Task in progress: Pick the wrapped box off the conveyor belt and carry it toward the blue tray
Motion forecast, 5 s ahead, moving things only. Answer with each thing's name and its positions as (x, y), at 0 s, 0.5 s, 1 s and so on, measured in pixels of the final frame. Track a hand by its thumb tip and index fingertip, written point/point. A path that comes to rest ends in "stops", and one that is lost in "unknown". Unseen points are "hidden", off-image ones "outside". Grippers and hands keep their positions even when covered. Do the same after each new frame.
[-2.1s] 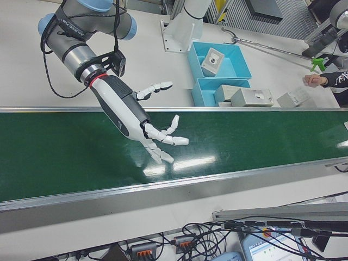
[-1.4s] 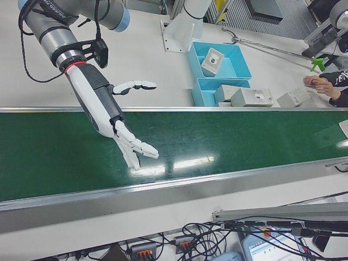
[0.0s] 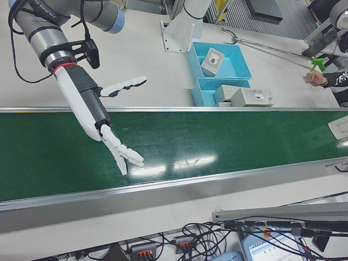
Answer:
large plastic-wrapped white box: (347, 125) (347, 124) (345, 124) (342, 124) (338, 124) (334, 124) (330, 124) (326, 125) (322, 125) (317, 125) (312, 125)
white five-fingered robot hand: (146, 79)/(143, 161) (146, 80)/(143, 159) (147, 81)/(144, 157) (150, 79)/(149, 154) (152, 78)/(154, 151) (163, 86)/(170, 149) (177, 95)/(189, 147) (187, 102)/(203, 146) (187, 101)/(203, 147) (188, 100)/(202, 147) (184, 101)/(198, 152)
human hand on the left: (308, 74)/(307, 79) (308, 78)/(307, 81) (308, 80)/(306, 84) (310, 81)/(307, 86) (312, 83)/(308, 89) (312, 83)/(309, 89) (312, 82)/(309, 88) stops
human hand on the right: outside outside (344, 94)/(339, 103) (338, 93)/(329, 101) (333, 93)/(318, 99) (331, 94)/(317, 99) stops

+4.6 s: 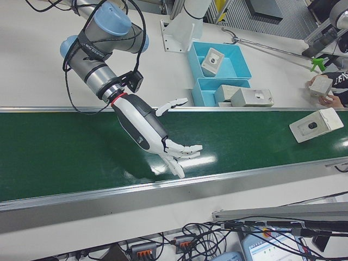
large plastic-wrapped white box: (316, 125) (311, 125) (306, 125) (301, 126) (295, 126) (290, 126) (285, 126) (280, 126) (274, 126) (268, 126) (262, 127)
white five-fingered robot hand: (188, 99)/(202, 147) (183, 101)/(197, 153) (181, 99)/(195, 154) (179, 98)/(193, 153) (177, 99)/(190, 154) (174, 100)/(187, 155) (173, 101)/(184, 155) stops
human hand on the left: (312, 80)/(310, 86) (313, 80)/(311, 87) (314, 80)/(311, 87) (314, 81)/(311, 87) (313, 81)/(311, 86) (313, 81)/(311, 86) (312, 81)/(310, 86) (312, 81)/(310, 86) (314, 81)/(311, 85) (317, 80)/(311, 83) (320, 80)/(311, 82)

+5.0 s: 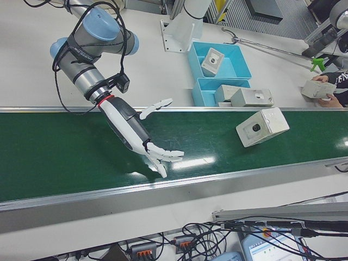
large plastic-wrapped white box: (263, 127) (256, 127) (248, 127) (241, 127) (236, 127) (231, 128) (223, 127) (215, 127) (210, 124) (215, 114) (223, 100)
white five-fingered robot hand: (172, 100)/(184, 153) (174, 101)/(186, 151) (180, 102)/(193, 148) (189, 104)/(204, 145) (191, 106)/(206, 146) (193, 107)/(207, 147) (195, 106)/(211, 147) (198, 104)/(214, 147) (203, 100)/(218, 143) (214, 92)/(224, 129) (225, 80)/(232, 114)
human hand on the left: (320, 80)/(312, 82) (318, 80)/(310, 86) (318, 80)/(311, 87) (319, 79)/(314, 86) (320, 80)/(312, 85) (321, 81)/(310, 83) (319, 81)/(311, 84) (317, 80)/(311, 86) (315, 80)/(311, 87) (312, 81)/(308, 87) (310, 81)/(306, 87)

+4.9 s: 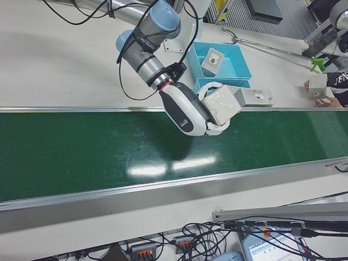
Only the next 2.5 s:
large plastic-wrapped white box: (220, 106) (232, 83) (239, 68) (235, 63) (229, 66) (225, 68)
white five-fingered robot hand: (222, 85)/(229, 119) (233, 64)/(242, 98) (239, 50)/(248, 82) (235, 47)/(245, 74) (236, 40)/(252, 75) (237, 36)/(257, 76)

